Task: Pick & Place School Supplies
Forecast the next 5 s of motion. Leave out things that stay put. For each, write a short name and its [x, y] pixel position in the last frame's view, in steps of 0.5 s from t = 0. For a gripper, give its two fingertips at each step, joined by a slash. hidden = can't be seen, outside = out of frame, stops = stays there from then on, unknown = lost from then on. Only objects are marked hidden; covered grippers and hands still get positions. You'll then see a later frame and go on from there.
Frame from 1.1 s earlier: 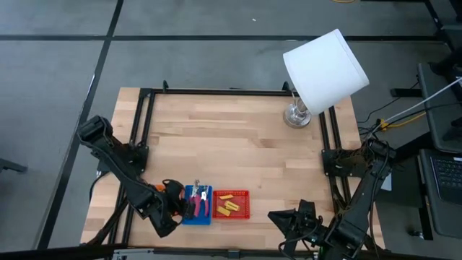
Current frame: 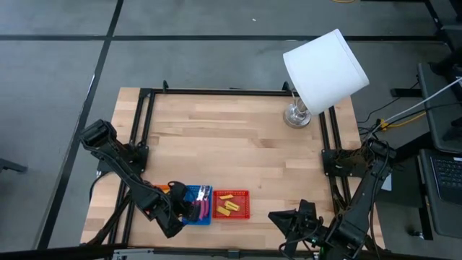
robot's left gripper: [192, 206]/[194, 207] [192, 206]/[196, 208] [203, 198]/[206, 203] [220, 143]/[219, 147] [210, 150]/[209, 153] [194, 155]/[194, 157] [184, 142]/[184, 145] [187, 142]/[187, 145] [186, 144]/[186, 146] [185, 140]/[186, 143] [185, 140]/[186, 143]
robot's right gripper: [268, 214]/[269, 213] [268, 215]/[269, 213] [267, 218]/[268, 216] [267, 219]/[268, 217] [267, 212]/[267, 211] [265, 209]/[266, 207] [266, 206]/[267, 204] [284, 221]/[284, 219] [289, 223]/[289, 221] [302, 213]/[303, 211] [246, 213]/[246, 208]

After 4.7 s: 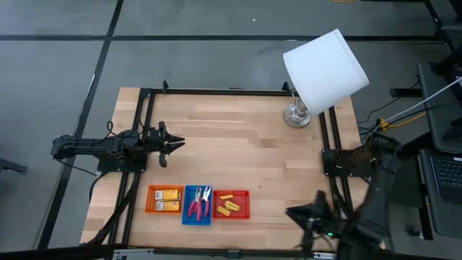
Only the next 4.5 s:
robot's right gripper: [287, 211]/[288, 209] [235, 191]/[235, 187] [262, 151]/[262, 148] [281, 162]/[280, 160] [288, 165]/[287, 162] [292, 161]/[291, 158] stops

